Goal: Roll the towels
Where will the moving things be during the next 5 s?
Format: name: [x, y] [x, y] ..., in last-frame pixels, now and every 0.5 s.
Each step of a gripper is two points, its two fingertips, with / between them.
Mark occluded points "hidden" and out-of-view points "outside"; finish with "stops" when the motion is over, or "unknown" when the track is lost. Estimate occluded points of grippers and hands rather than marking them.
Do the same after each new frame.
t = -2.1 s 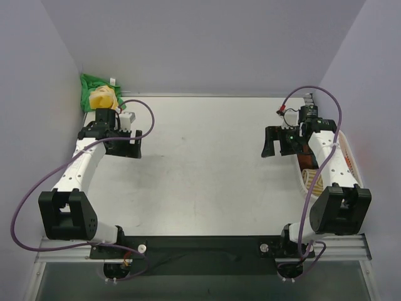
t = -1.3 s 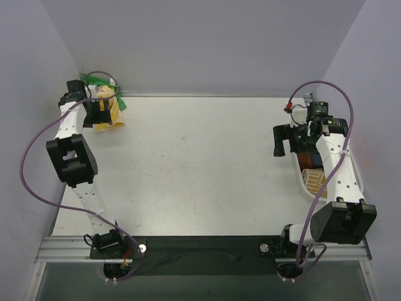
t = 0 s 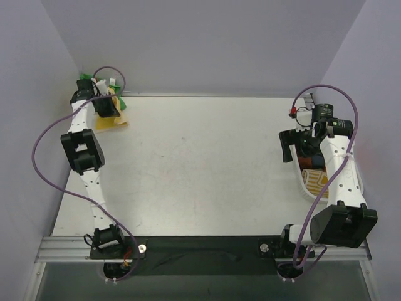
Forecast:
yellow chick-print towel: [111, 113] [157, 154] [177, 171] [176, 171] [176, 171] [177, 171] [182, 164] [195, 137] [185, 151] [177, 177] [177, 177]
robot's left gripper: [120, 114]/[120, 114] [174, 156]/[174, 156] [157, 191]/[158, 198] [129, 166]/[139, 172] [143, 189]/[149, 205] [152, 183]/[157, 200] [161, 194]/[162, 197] [154, 133]/[154, 133] [151, 172]/[152, 174] [143, 178]/[149, 189] [125, 168]/[132, 171]
robot's right gripper: [284, 161]/[309, 155] [278, 159]/[301, 155] [266, 159]/[285, 156] [219, 135]/[233, 129] [184, 147]/[197, 135] [181, 153]/[188, 142] [202, 146]/[203, 145] [221, 111]/[223, 111] [231, 143]/[234, 144] [239, 157]/[251, 158] [218, 164]/[225, 163]

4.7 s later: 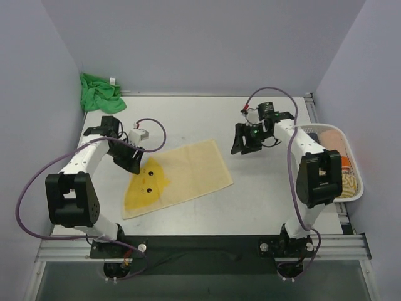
yellow chick-print towel: [177, 177] [177, 178] [177, 179] [181, 178] [184, 177] [184, 177] [184, 177] [184, 177] [184, 177] [187, 174] [191, 167]
robot's left gripper: [131, 168]/[139, 173] [126, 164]/[133, 166] [134, 167]/[137, 168] [132, 150]/[132, 150] [136, 150]/[142, 151] [135, 143]/[142, 145] [134, 146]/[140, 148] [134, 148]/[140, 150] [135, 149]/[140, 151] [139, 150]/[139, 150] [141, 136]/[141, 136]
robot's right gripper: [231, 153]/[241, 154] [216, 165]/[224, 164] [218, 170]/[226, 169] [233, 186]/[240, 183] [242, 166]/[255, 164] [236, 147]/[244, 146] [230, 150]/[236, 148] [232, 153]/[235, 152] [234, 152]/[235, 152] [235, 150]/[237, 150] [241, 137]/[243, 137]

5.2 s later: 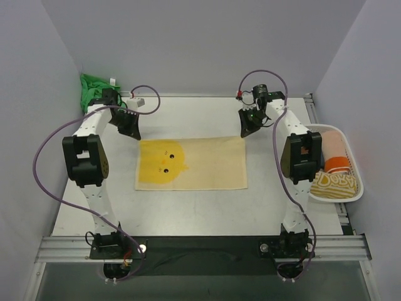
yellow chick-print towel: [192, 164] [192, 172] [193, 174] [193, 174] [193, 174] [193, 174] [192, 175] [192, 178] stops
robot's left gripper: [140, 138]/[140, 138] [136, 155]/[136, 155] [135, 165]/[139, 167] [144, 146]/[150, 150] [154, 149]/[159, 153] [154, 149]/[154, 149] [142, 155]/[142, 155] [143, 179]/[143, 179] [144, 178]/[144, 178] [142, 183]/[142, 183] [142, 187]/[142, 187]
robot's right gripper: [243, 136]/[244, 136] [245, 155]/[246, 155] [242, 172]/[243, 172] [241, 172]/[242, 171] [242, 171]/[243, 170] [243, 165]/[245, 164] [248, 167]/[249, 167] [243, 182]/[244, 182] [243, 178]/[245, 177] [246, 180]/[247, 179] [244, 185]/[246, 184]

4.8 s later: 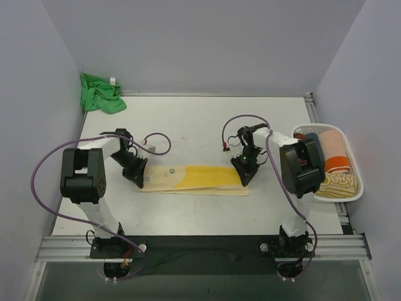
yellow chick-print towel: [193, 180] [193, 180] [192, 182] [192, 181] [196, 176] [200, 174] [200, 174] [199, 174] [204, 172] [203, 171] [198, 173]
robot's left gripper: [142, 187]/[142, 187] [142, 187]/[142, 187] [141, 183]/[147, 186] [147, 168]/[149, 168] [145, 171]/[152, 172] [147, 169]/[153, 171] [147, 170]/[154, 172] [145, 170]/[155, 173] [145, 169]/[155, 172] [153, 173]/[159, 174] [158, 176]/[159, 176]
robot's right gripper: [244, 186]/[246, 185] [245, 180]/[246, 179] [243, 186]/[252, 181] [238, 179]/[241, 178] [242, 165]/[247, 163] [251, 163]/[259, 161] [252, 170]/[260, 170] [250, 172]/[255, 173] [257, 169]/[258, 170] [249, 163]/[251, 163] [225, 162]/[227, 161]

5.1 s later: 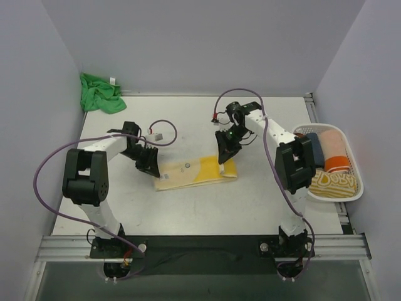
robot's left gripper: [158, 176]/[159, 176] [158, 177]/[160, 177] [157, 177]/[161, 178] [161, 175]/[162, 176] [161, 184]/[161, 184] [173, 138]/[178, 141] [175, 158]/[179, 159] [180, 155]/[182, 155] [180, 158]/[182, 158] stops
robot's right gripper: [220, 163]/[221, 163] [213, 169]/[214, 169] [208, 172]/[212, 172] [214, 156]/[218, 156] [222, 169]/[225, 169] [209, 178]/[214, 178] [217, 181]/[221, 181] [214, 196]/[215, 196] [216, 196]/[217, 196] [207, 168]/[212, 168] [203, 174]/[207, 174]

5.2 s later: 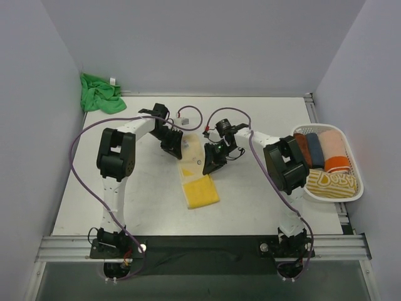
robot's left gripper: [180, 158]/[181, 158] [180, 158]/[181, 159] [172, 158]/[178, 161] [187, 197]/[187, 209] [196, 205]/[195, 215] [196, 208]/[196, 208] [192, 209]/[192, 209] [189, 189]/[189, 189] [187, 185]/[187, 185] stops
robot's right gripper: [204, 174]/[205, 174] [207, 173]/[208, 173] [207, 177]/[208, 177] [202, 174]/[210, 177] [202, 177]/[205, 177] [203, 194]/[205, 194] [201, 173]/[203, 174] [202, 182]/[204, 182] [201, 174]/[209, 175] [206, 170]/[213, 172] [206, 184]/[209, 184]

